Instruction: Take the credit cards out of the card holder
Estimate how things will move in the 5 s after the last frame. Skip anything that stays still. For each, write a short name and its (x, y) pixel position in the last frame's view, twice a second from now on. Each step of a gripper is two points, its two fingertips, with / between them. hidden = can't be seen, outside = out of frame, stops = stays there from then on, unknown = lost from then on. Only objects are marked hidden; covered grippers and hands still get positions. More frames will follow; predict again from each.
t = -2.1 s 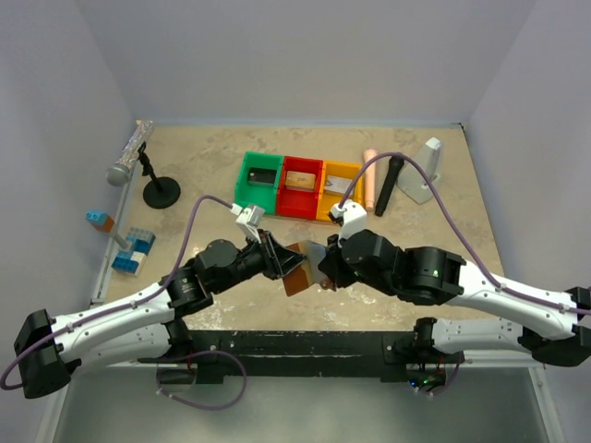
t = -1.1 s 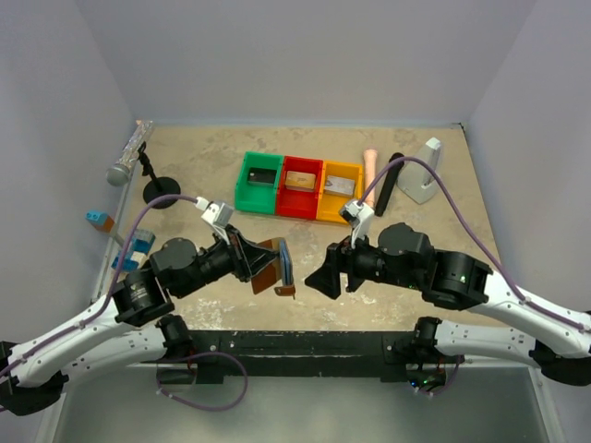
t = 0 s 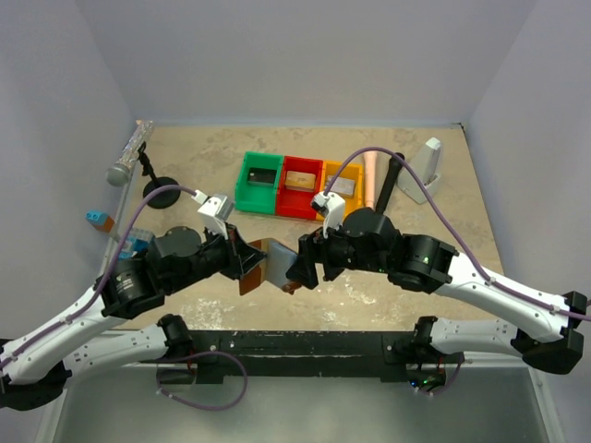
brown card holder: (270, 265) (269, 266) (272, 270) (273, 271) (272, 271) (272, 269) (276, 269) (277, 272) (280, 275) (292, 274) (308, 261)
robot's left gripper: (266, 253)/(266, 253) (262, 254)/(262, 254) (267, 258)/(267, 258) (272, 262)/(272, 262) (266, 258)/(266, 258) (264, 254)/(264, 254) (270, 258)/(270, 258) (273, 262)/(273, 262) (277, 263)/(277, 263) (278, 259)/(291, 271) (294, 260)/(310, 272)
robot's right gripper: (288, 272)/(307, 257) (303, 279)/(314, 268) (309, 276)/(309, 275) (308, 289)/(316, 271) (332, 283)/(342, 263) (301, 291)/(310, 272) (299, 282)/(313, 265) (304, 273)/(317, 259) (298, 276)/(305, 266) (306, 269)/(307, 268) (324, 259)/(324, 259)

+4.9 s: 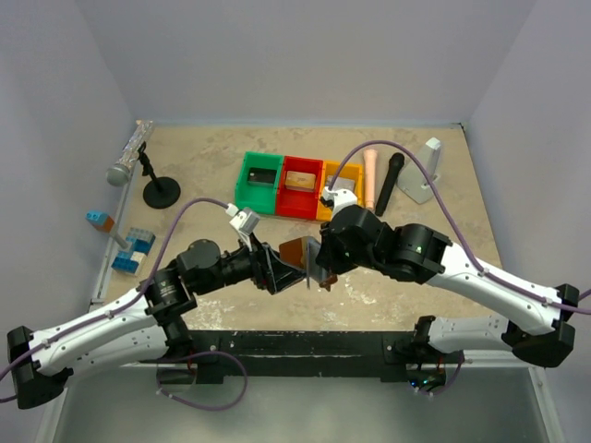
brown card holder: (307, 261) (310, 262) (309, 267) (304, 269) (299, 270) (294, 270) stops
robot's left gripper: (291, 260)/(305, 272) (296, 259)/(308, 267) (297, 262)/(298, 262) (286, 263)/(286, 263) (282, 265)/(282, 266) stops
robot's right gripper: (320, 258)/(321, 258) (325, 260)/(326, 260) (325, 266)/(325, 266) (320, 272)/(327, 266) (319, 273)/(329, 264) (317, 270)/(330, 261) stops

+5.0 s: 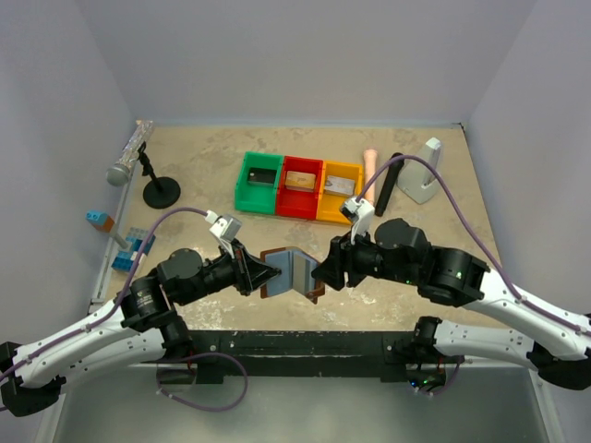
brown card holder: (293, 273) (293, 273) (293, 272) (293, 272) (292, 272) (292, 271) (298, 270) (309, 267) (309, 270) (306, 271) (305, 272)
robot's left gripper: (280, 268)/(280, 269) (280, 268)/(280, 268) (280, 268)/(280, 268) (280, 268)/(280, 268) (280, 268)/(280, 268) (281, 268)/(281, 268) (280, 259)/(291, 267) (294, 258)/(307, 266) (300, 259)/(305, 262) (297, 257)/(307, 263) (291, 254)/(304, 262)
robot's right gripper: (313, 271)/(324, 263) (313, 270)/(323, 262) (312, 270)/(318, 265) (313, 271)/(319, 266) (310, 272)/(314, 269) (312, 270)/(312, 270) (318, 264)/(318, 264) (319, 263)/(319, 263) (317, 267)/(317, 267) stops

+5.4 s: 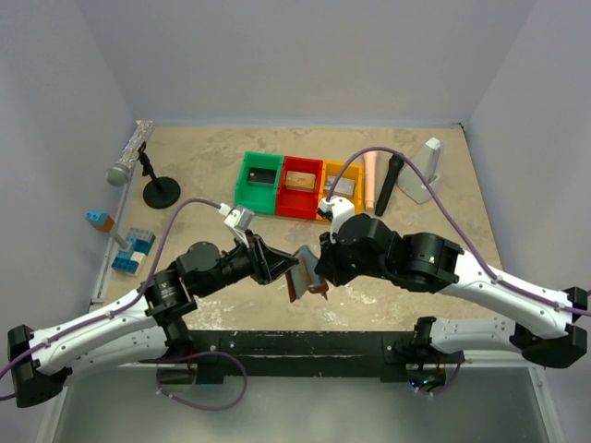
brown card holder: (306, 272) (299, 276) (294, 283) (303, 283) (314, 282) (314, 281) (312, 281) (316, 279) (317, 277) (315, 281) (312, 282)
robot's left gripper: (293, 257)/(298, 259) (289, 264)/(289, 264) (275, 270)/(276, 270) (292, 270)/(292, 270) (304, 269)/(305, 269) (301, 272)/(301, 272) (283, 272)/(294, 272) (268, 268)/(278, 267) (295, 260)/(302, 260) (297, 259)/(303, 259) (294, 263)/(300, 263)
robot's right gripper: (317, 268)/(318, 268) (318, 272)/(319, 272) (323, 279)/(337, 271) (317, 281)/(322, 278) (313, 277)/(313, 277) (314, 286)/(314, 286) (313, 286)/(313, 286) (319, 285)/(319, 285) (317, 288)/(317, 288) (309, 292)/(309, 292) (304, 286)/(304, 286)

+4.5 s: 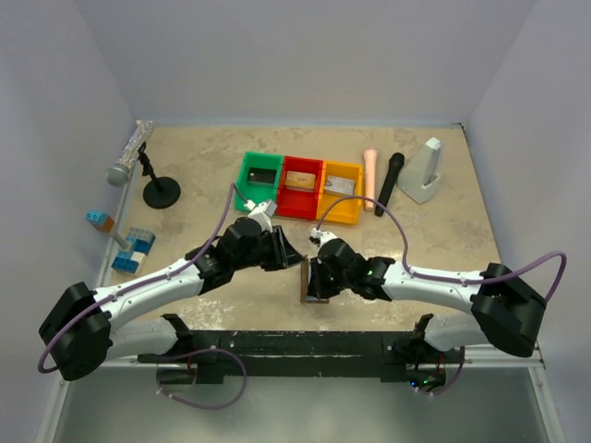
brown card holder: (315, 281) (312, 281) (311, 284) (310, 284) (309, 284) (308, 283) (306, 280) (303, 279) stops
robot's left gripper: (297, 259)/(303, 258) (295, 262)/(301, 262) (283, 270)/(298, 272) (289, 277)/(303, 282) (287, 279)/(299, 283) (290, 284)/(291, 284) (287, 283)/(288, 283) (280, 284)/(281, 284) (281, 280)/(288, 277) (262, 281)/(273, 278) (265, 274)/(272, 274)
robot's right gripper: (309, 292)/(309, 292) (305, 287)/(305, 287) (301, 284)/(303, 283) (300, 281)/(302, 280) (300, 281)/(302, 280) (300, 282)/(303, 282) (313, 289)/(313, 289) (308, 284)/(308, 284) stops

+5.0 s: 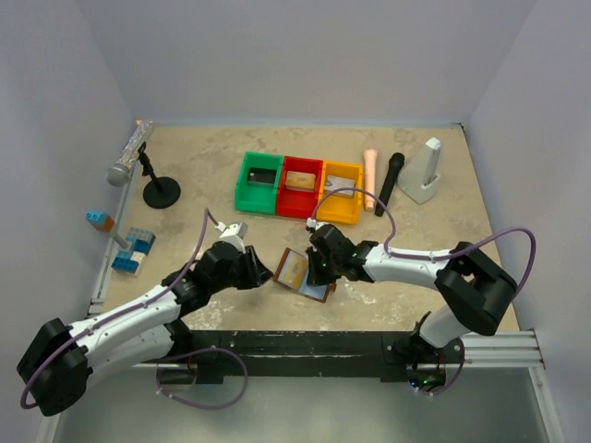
robot's left gripper: (265, 274)/(272, 274) (290, 269)/(294, 269) (283, 273)/(286, 273) (282, 273)/(285, 272) (278, 277)/(280, 277) (274, 282)/(278, 281) (273, 278)/(281, 278) (273, 268)/(281, 268) (276, 269)/(277, 269) (274, 271)/(274, 271) (274, 274)/(274, 274)
robot's right gripper: (310, 282)/(310, 282) (310, 282)/(310, 282) (318, 286)/(318, 286) (329, 292)/(338, 289) (332, 289)/(341, 287) (336, 284)/(346, 282) (338, 274)/(349, 272) (309, 263)/(319, 259) (288, 275)/(297, 272) stops

